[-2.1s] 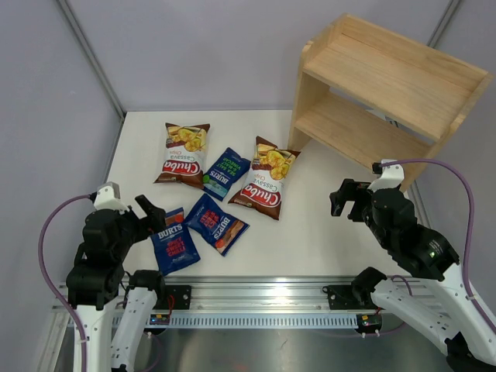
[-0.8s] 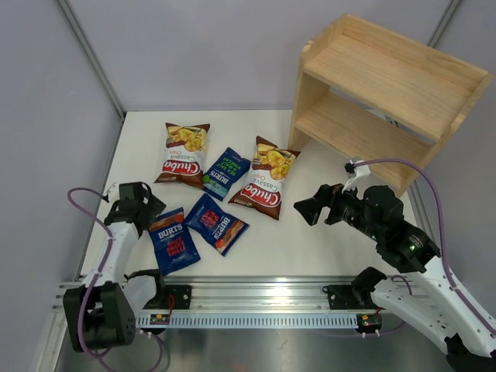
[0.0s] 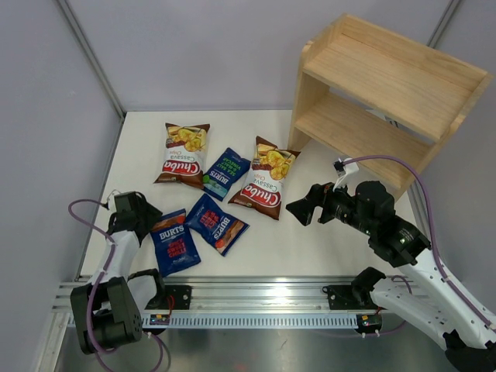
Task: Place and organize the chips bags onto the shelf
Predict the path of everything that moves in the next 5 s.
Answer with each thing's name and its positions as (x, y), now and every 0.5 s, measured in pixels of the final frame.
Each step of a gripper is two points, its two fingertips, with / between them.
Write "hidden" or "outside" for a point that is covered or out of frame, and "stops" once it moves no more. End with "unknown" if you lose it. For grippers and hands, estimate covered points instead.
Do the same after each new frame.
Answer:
blue Burts spicy sweet chilli chips bag: (174, 243) (177, 245) (164, 237) (161, 209) (193, 181) (233, 172) (262, 173) (269, 188) (267, 210) (258, 209) (255, 189)
robot's left gripper: (147, 227)/(157, 214) (155, 223)/(155, 222) (142, 214)/(142, 214) (136, 177)/(136, 177) (181, 144)/(181, 144) (226, 135)/(226, 135) (248, 136)/(248, 136) (222, 123)/(242, 120) (244, 184)/(246, 219) (253, 203)/(253, 205) (233, 181)/(233, 181)
robot's right gripper: (288, 205)/(308, 197) (286, 206)/(306, 197) (281, 206)/(300, 198) (267, 200)/(284, 193) (251, 198)/(261, 190) (245, 203)/(251, 189) (257, 193)/(259, 188) (271, 205)/(272, 202) (277, 230)/(277, 227) (275, 237)/(274, 233) (292, 231)/(292, 207)

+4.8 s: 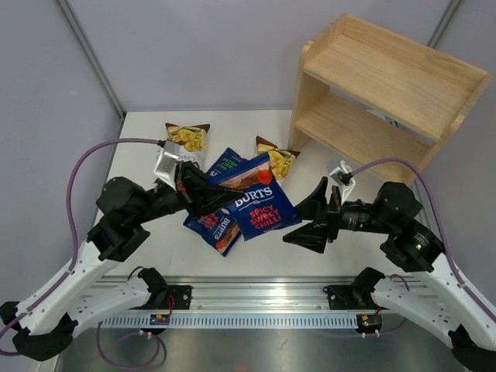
blue Burts spicy sweet chilli chips bag: (254, 198) (255, 179) (257, 171) (263, 166) (268, 161) (265, 154) (296, 118) (340, 76) (354, 61) (348, 56) (346, 53)
robot's left gripper: (243, 191)/(243, 191) (238, 174)/(238, 174) (242, 166)/(242, 166) (254, 153)/(254, 153) (252, 137)/(253, 137) (250, 122)/(253, 123) (191, 113)/(210, 104) (174, 180)/(199, 180) (182, 207)/(205, 211) stops
robot's right gripper: (284, 236)/(285, 214) (276, 214)/(273, 198) (283, 197)/(280, 187) (286, 194)/(285, 190) (284, 188)/(284, 186) (280, 183)/(280, 181) (300, 152)/(301, 153) (333, 97)/(334, 100) (347, 71)/(347, 75) (333, 73)/(332, 77) (333, 67)/(332, 71)

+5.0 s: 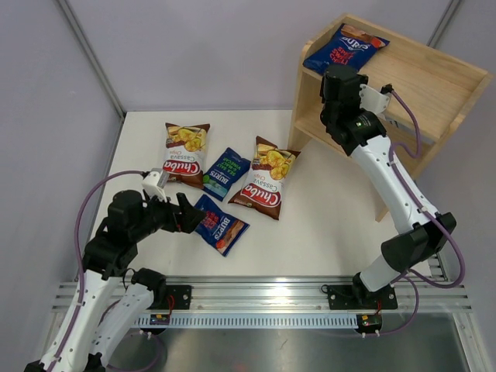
blue Burts spicy sweet chilli chips bag: (216, 225) (216, 225) (216, 225) (216, 225) (216, 225) (218, 224) (212, 213) (218, 191) (227, 179) (234, 182) (246, 186)
robot's left gripper: (183, 208)/(205, 213) (182, 207)/(205, 212) (181, 207)/(204, 211) (176, 208)/(200, 206) (184, 230)/(203, 218) (192, 224)/(206, 214) (199, 209)/(199, 209) (206, 179)/(206, 179) (206, 172)/(206, 172) (213, 176)/(213, 176) (221, 181)/(221, 181)
robot's right gripper: (333, 67)/(332, 71) (333, 50)/(330, 72) (337, 50)/(333, 80) (318, 69)/(320, 99) (273, 138)/(284, 145) (283, 207)/(288, 196) (285, 221)/(291, 209) (262, 234)/(266, 231) (249, 209)/(251, 204) (238, 210)/(239, 202) (250, 208)/(249, 205)

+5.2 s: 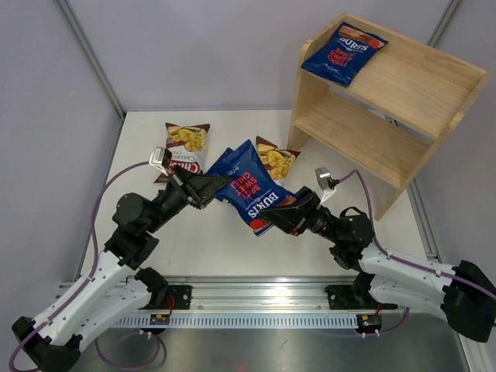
blue Burts spicy sweet chilli chips bag: (252, 187) (271, 197) (270, 194) (288, 161) (310, 121) (356, 88) (417, 63) (405, 74) (394, 68) stops
robot's left gripper: (228, 175)/(228, 175) (242, 181)/(242, 181) (242, 180)/(242, 180) (237, 167)/(238, 166) (183, 170)/(204, 165) (176, 205)/(201, 207) (176, 207)/(201, 210) stops
robot's right gripper: (260, 211)/(259, 208) (280, 223)/(279, 218) (283, 225)/(282, 218) (281, 218)/(281, 218) (303, 173)/(303, 173) (342, 107)/(342, 107) (391, 77)/(391, 77) (393, 83)/(393, 83) (377, 84)/(377, 84) (383, 68)/(380, 91) (379, 84)/(378, 96)

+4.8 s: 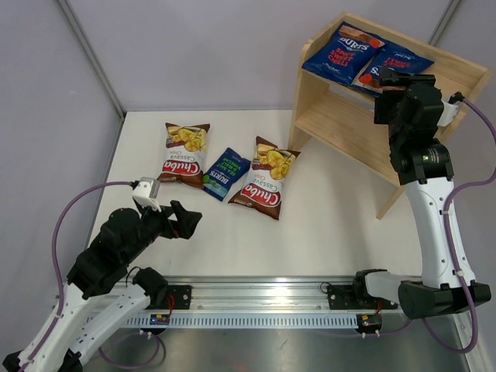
blue and green Burts sea salt and vinegar chips bag: (225, 174) (225, 174) (225, 174) (225, 174) (225, 174) (225, 174) (225, 174) (225, 174) (225, 173) (226, 171) (228, 159)
robot's left gripper: (175, 208)/(200, 213) (174, 209)/(199, 213) (174, 209)/(199, 214) (172, 209)/(198, 212) (173, 210)/(199, 211) (187, 207)/(213, 206) (199, 177)/(223, 174) (211, 146)/(232, 147) (212, 166)/(231, 167) (220, 168)/(225, 168) (221, 160)/(221, 160)
robot's right gripper: (383, 70)/(380, 94) (373, 88)/(373, 91) (373, 74)/(371, 90) (380, 74)/(376, 100) (365, 98)/(368, 126) (328, 166)/(347, 170) (309, 217)/(319, 211) (307, 236)/(312, 228) (309, 242)/(313, 232) (309, 241)/(313, 231) (303, 224)/(308, 222)

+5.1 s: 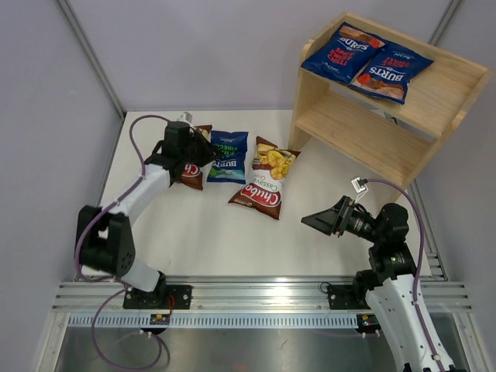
blue and green Burts sea salt and vinegar chips bag: (228, 157) (251, 163) (270, 171) (276, 180) (281, 186) (292, 225) (294, 249) (287, 244) (280, 231) (280, 228) (281, 234)
robot's left gripper: (222, 154)/(222, 154) (241, 163)/(241, 163) (262, 175)/(262, 175) (263, 180)/(264, 180) (255, 187)/(260, 172) (262, 201)/(262, 229) (277, 240)/(259, 271) (258, 240)/(258, 240) (253, 225)/(253, 225) (254, 223)/(254, 223) (249, 229)/(249, 229)
robot's right gripper: (302, 219)/(307, 218) (275, 208)/(284, 202) (270, 196)/(281, 187) (278, 191)/(280, 189) (283, 196)/(283, 195) (297, 234)/(297, 233) (300, 255)/(300, 255) (296, 254)/(295, 252) (297, 244)/(296, 219) (293, 223)/(294, 217) (298, 230)/(299, 228)

